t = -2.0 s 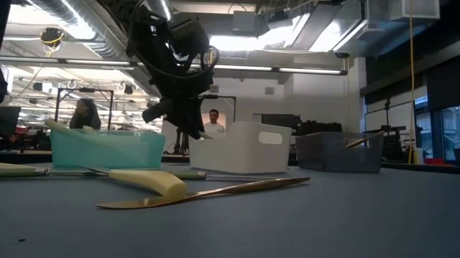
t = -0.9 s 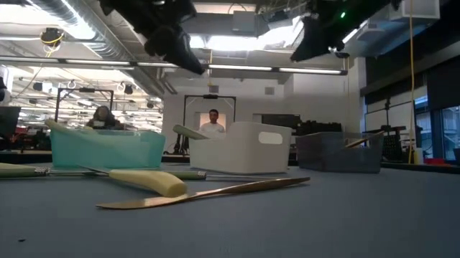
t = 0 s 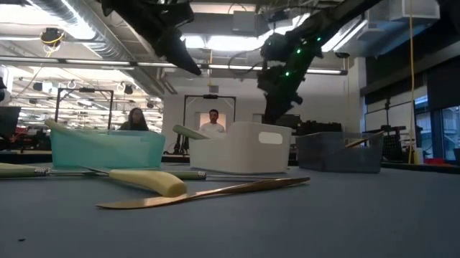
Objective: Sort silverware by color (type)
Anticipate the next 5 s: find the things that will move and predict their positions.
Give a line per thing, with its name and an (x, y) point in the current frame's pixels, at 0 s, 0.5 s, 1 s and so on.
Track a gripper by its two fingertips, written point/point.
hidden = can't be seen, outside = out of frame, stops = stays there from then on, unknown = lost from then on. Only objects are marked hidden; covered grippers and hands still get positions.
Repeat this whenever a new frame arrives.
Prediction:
white plastic bin: (241, 149) (241, 149) (241, 149) (241, 149) (240, 149) (233, 148) stops
green-handled knife: (212, 143) (212, 143) (212, 143) (212, 143) (212, 143) (201, 141) stops
robot's right gripper: (265, 122)/(269, 123) (266, 140)/(269, 140) (261, 145)/(264, 145) (256, 146)/(260, 146) (259, 162)/(262, 161) (252, 160)/(254, 160) (252, 159)/(255, 160) (255, 152)/(258, 151) (260, 158)/(263, 158) (263, 165)/(265, 164) (265, 166)/(267, 165)

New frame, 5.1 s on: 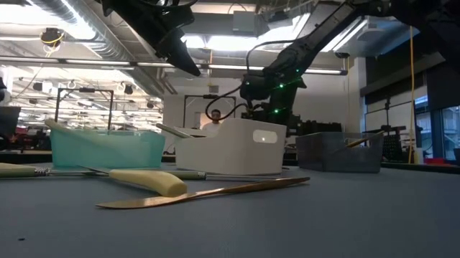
gold knife: (262, 168) (262, 168) (262, 168) (262, 168) hidden (262, 118) (268, 100) (295, 81) (332, 86) (367, 104) (363, 118)
robot's right gripper: (264, 166)/(266, 164) (262, 170)/(264, 168) (263, 170)/(263, 170) (263, 170)/(263, 170) (257, 154)/(258, 153) (256, 128)/(257, 128) (270, 99)/(270, 99) (296, 75)/(296, 75) (353, 80)/(354, 80) (376, 108)/(376, 108) (361, 120)/(362, 120)

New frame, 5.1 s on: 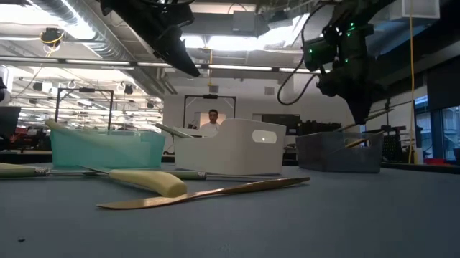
gold knife: (361, 121) (351, 132) (350, 139) (351, 142) stops
robot's left gripper: (197, 75)/(198, 75) (197, 75)/(198, 75) (197, 75)/(198, 75) (197, 75)/(198, 75) (197, 76)/(201, 73) (199, 71)/(206, 57) (162, 64)/(180, 47) (126, 77)/(158, 67) (121, 128)/(159, 118) (112, 158)/(152, 149) (107, 182)/(147, 173)
robot's right gripper: (359, 123)/(360, 124) (350, 136)/(350, 136) (349, 136)/(351, 136) (347, 136)/(353, 136) (347, 136)/(353, 136) (350, 136)/(355, 136) (349, 130)/(354, 129) (314, 115)/(318, 116) (310, 114)/(314, 115) stops

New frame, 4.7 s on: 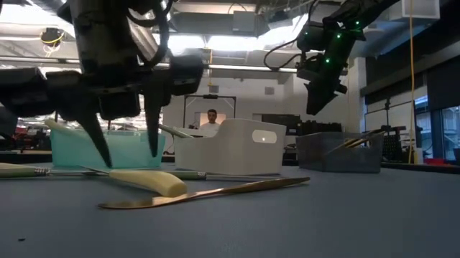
cream-handled knife: (141, 180) (141, 180) (134, 181) (114, 161) (95, 141) (81, 123) (74, 107) (67, 92) (83, 94) (105, 101) (107, 101)
robot's left gripper: (112, 166)/(152, 157) (108, 189)/(149, 180) (112, 190)/(138, 183) (112, 190)/(127, 187) (111, 174)/(125, 170) (93, 115)/(107, 110) (68, 83)/(78, 81) (69, 91)/(75, 89) (70, 101)/(74, 100) (103, 105)/(104, 105) (103, 105)/(103, 106)

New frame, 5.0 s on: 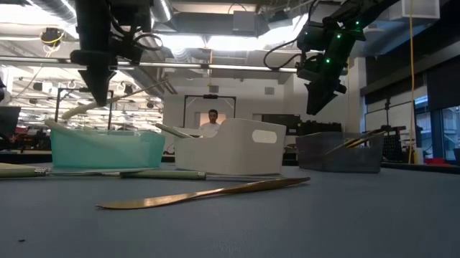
cream-handled knife: (107, 101) (95, 102) (93, 111) (91, 121) (89, 130) (91, 136) stops
robot's left gripper: (103, 105)/(103, 106) (91, 105)/(88, 106) (82, 115)/(78, 116) (82, 121)/(77, 122) (82, 127)/(75, 128) (83, 128)/(74, 129) (82, 124)/(70, 126) (95, 110)/(87, 112) (143, 91)/(143, 92) (176, 71)/(177, 69) (179, 69)/(181, 67)
robot's right gripper: (308, 113)/(312, 114) (308, 113)/(312, 114) (308, 113)/(312, 114) (307, 113)/(311, 114) (307, 113)/(311, 114) (307, 113)/(311, 114) (307, 113)/(311, 114) (302, 111)/(306, 111) (280, 94)/(283, 98) (255, 62)/(256, 67) (256, 65)/(257, 69)

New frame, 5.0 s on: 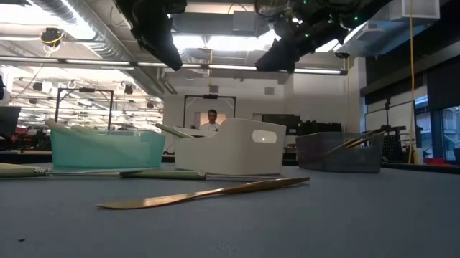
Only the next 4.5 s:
robot's right gripper: (256, 65)/(257, 69) (257, 97)/(258, 99) (249, 130)/(250, 132) (240, 146)/(241, 147) (240, 160)/(241, 160) (244, 163)/(245, 162) stops

